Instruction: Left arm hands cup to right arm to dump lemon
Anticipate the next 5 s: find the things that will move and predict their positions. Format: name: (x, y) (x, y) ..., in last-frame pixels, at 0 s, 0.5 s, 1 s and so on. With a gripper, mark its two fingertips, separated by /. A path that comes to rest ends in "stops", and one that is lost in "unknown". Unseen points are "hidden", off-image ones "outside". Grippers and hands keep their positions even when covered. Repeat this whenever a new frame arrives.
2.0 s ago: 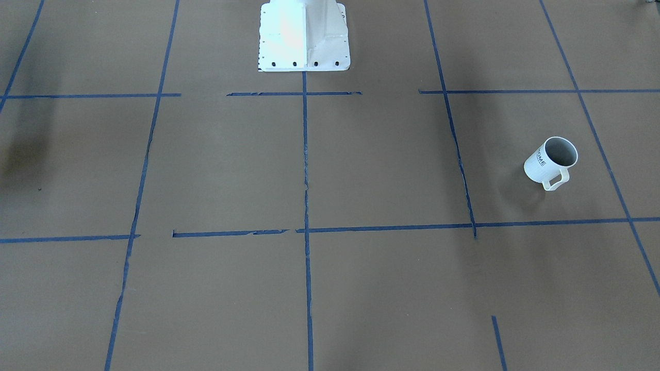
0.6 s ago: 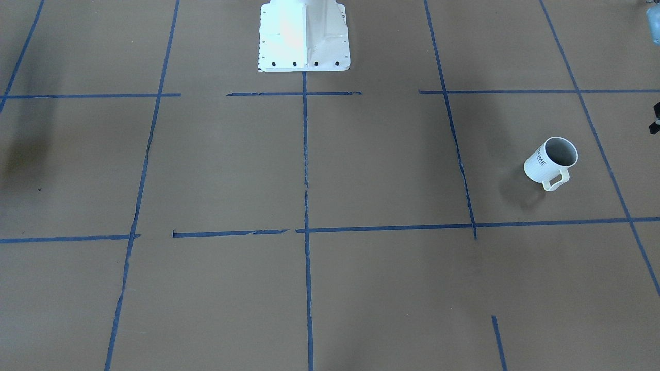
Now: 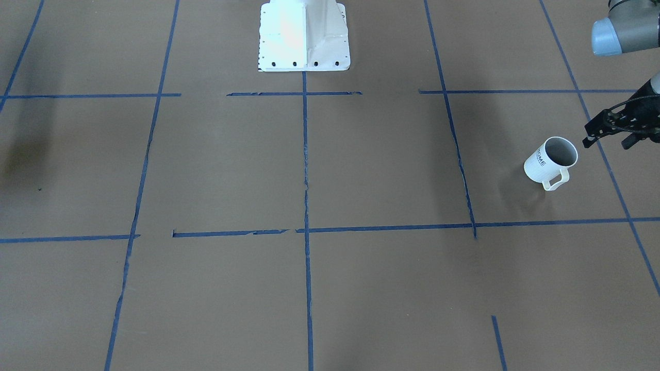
white mug: (551, 163) (551, 163) (551, 163) (552, 163) (559, 164) (520, 169) (451, 173) (412, 176) (378, 180) (349, 174) (323, 165)
yellow-green lemon: hidden hidden hidden hidden hidden hidden hidden hidden (364, 183) (344, 176) (318, 166)
robot's left gripper: (623, 147)/(587, 146) (597, 150)/(563, 150) (584, 154)/(561, 154) (572, 155)/(571, 155) (583, 154)/(582, 154) (560, 158)/(559, 158) (478, 159)/(476, 159) (424, 159)/(423, 160) (394, 164)/(393, 164) (369, 163)/(368, 163) (338, 150)/(336, 150)
robot's right gripper: outside outside outside outside outside outside (37, 182)/outside (154, 181)/(120, 216) (258, 157)/(231, 190) (302, 141)/(275, 169) (306, 138)/(279, 166)

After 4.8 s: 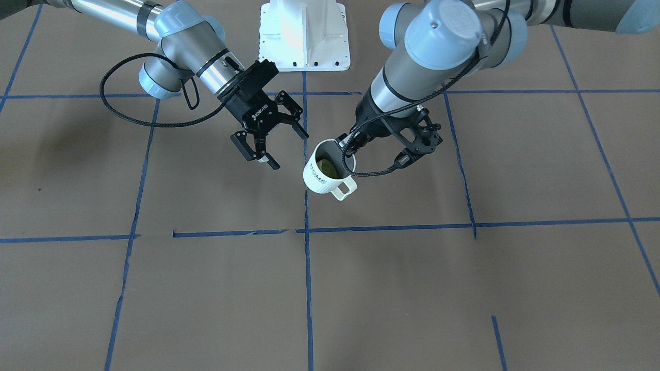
white mug: (330, 168) (307, 158) (301, 154) (297, 150) (293, 148) (292, 148) (280, 152) (247, 165) (214, 178) (147, 167) (69, 147)
yellow-green lemon: (326, 170) (303, 159) (297, 155) (293, 151) (289, 149) (288, 149) (278, 154) (246, 167) (214, 180) hidden hidden
robot's left gripper: (348, 154)/(346, 154) (324, 143)/(322, 144) (316, 137)/(315, 137) (312, 133)/(311, 134) (310, 133)/(309, 133) (313, 132)/(306, 135) (349, 128)/(321, 142) (415, 156)/(381, 164) (468, 178)/(431, 174) (502, 174)/(464, 170) (504, 166)/(465, 166)
robot's right gripper: (306, 138)/(279, 167) (306, 138)/(279, 166) (306, 139)/(279, 167) (305, 139)/(278, 167) (305, 140)/(278, 168) (304, 143)/(280, 168) (302, 145)/(277, 169) (293, 154)/(266, 179) (246, 178)/(212, 200) (155, 165)/(113, 183) (80, 132)/(37, 149)

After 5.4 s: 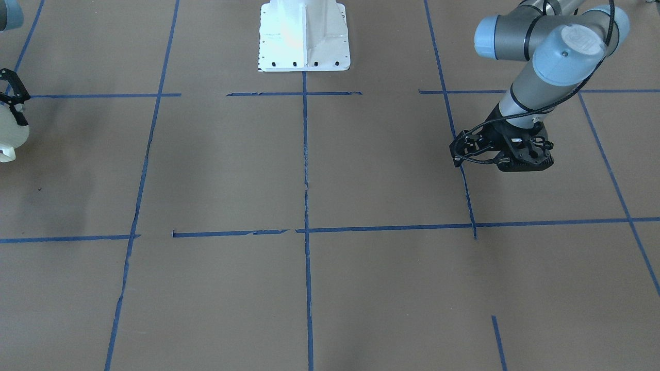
robot's left gripper: (495, 164)/(457, 165) (488, 164)/(450, 165) (485, 164)/(447, 166) (483, 165)/(446, 166) (482, 165)/(445, 166) stops
robot's right gripper: (27, 127)/outside outside outside outside outside outside outside outside outside outside outside

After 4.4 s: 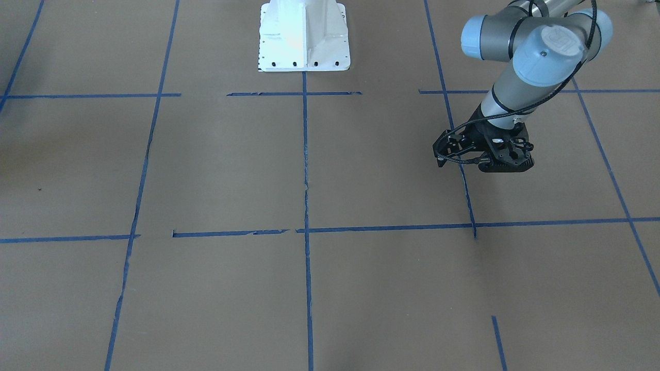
white mug: hidden hidden hidden hidden hidden (128, 181) (232, 178) (265, 174) (297, 170) (309, 167) (314, 163)
robot's left gripper: (478, 165)/(440, 165) (478, 165)/(440, 165) (477, 165)/(439, 165) (476, 165)/(438, 164) (475, 164)/(437, 164) (469, 163)/(431, 163) (456, 155)/(418, 157) (426, 143)/(389, 148) (391, 139)/(353, 147) (368, 143)/(329, 154) (357, 142)/(323, 152)
robot's right gripper: outside outside outside outside (44, 164)/(7, 185) (155, 184)/(116, 208) (265, 174)/(231, 194) (309, 175)/(275, 191) (317, 170)/(286, 185) (325, 165)/(296, 180) (329, 163)/(300, 178)

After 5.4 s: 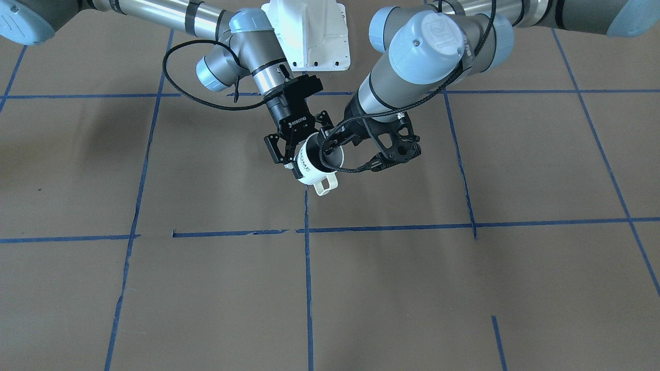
white mug: (319, 161) (320, 160) (322, 160) (321, 160) (320, 161) (319, 162) (322, 165) (366, 178) (423, 195) (481, 212) (513, 196)
robot's left gripper: (352, 143)/(325, 151) (349, 147)/(325, 154) (345, 149)/(328, 154) (345, 149)/(329, 154) (337, 152)/(335, 152) (337, 152)/(336, 153) (340, 156)/(338, 156) (355, 170)/(354, 170) (416, 200)/(415, 201) (502, 206)/(500, 206) (563, 176)/(562, 176)
robot's right gripper: (332, 161)/(302, 177) (336, 159)/(305, 176) (337, 159)/(305, 175) (334, 160)/(303, 176) (334, 160)/(303, 176) (335, 156)/(301, 175) (335, 156)/(301, 174) (335, 156)/(301, 174) (332, 156)/(297, 176) (295, 190)/(259, 212) (206, 216)/(162, 236)

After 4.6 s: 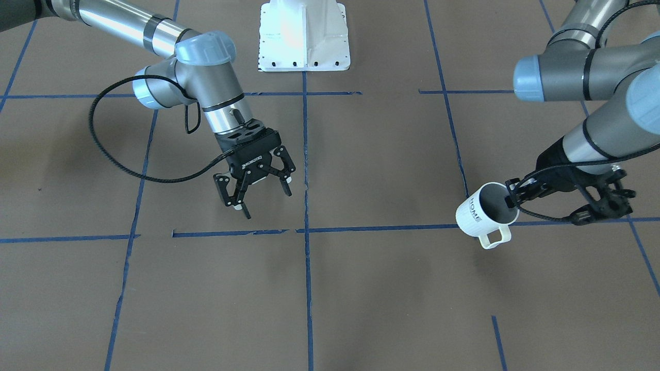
white mug: (487, 213) (516, 194) (545, 175) (557, 163) (547, 160) (537, 159) stops
robot's left gripper: (509, 204)/(508, 204) (567, 174)/(565, 174) (581, 160)/(579, 160) (582, 156)/(581, 156) (563, 152)/(562, 152) (557, 151)/(555, 151) (580, 144)/(556, 144) outside/(639, 120) outside outside outside
robot's right gripper: (288, 194)/(251, 216) (196, 217)/(152, 237) (121, 227)/(70, 244) (54, 215)/outside (8, 199)/outside outside outside outside outside outside outside

